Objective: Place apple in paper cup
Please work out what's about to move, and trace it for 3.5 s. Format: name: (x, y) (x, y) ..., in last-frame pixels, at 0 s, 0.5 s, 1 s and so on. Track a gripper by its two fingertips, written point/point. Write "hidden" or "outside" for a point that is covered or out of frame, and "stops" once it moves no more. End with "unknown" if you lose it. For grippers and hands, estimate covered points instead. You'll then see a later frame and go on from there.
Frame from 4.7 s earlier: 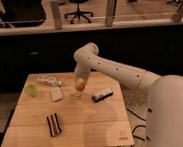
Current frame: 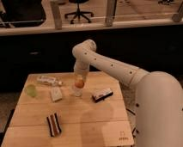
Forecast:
red-yellow apple: (79, 84) (79, 83) (79, 83) (79, 83) (78, 85) (78, 88) stops
robot's right gripper: (82, 81)/(74, 79) (82, 81)/(74, 79) (82, 81)/(75, 78) (84, 81)/(72, 78) (87, 82)/(70, 76) stops

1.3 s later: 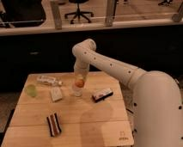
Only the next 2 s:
red-yellow apple: (79, 83) (79, 83) (78, 88) stops
robot's right gripper: (82, 81)/(74, 78) (87, 82)/(70, 76) stops

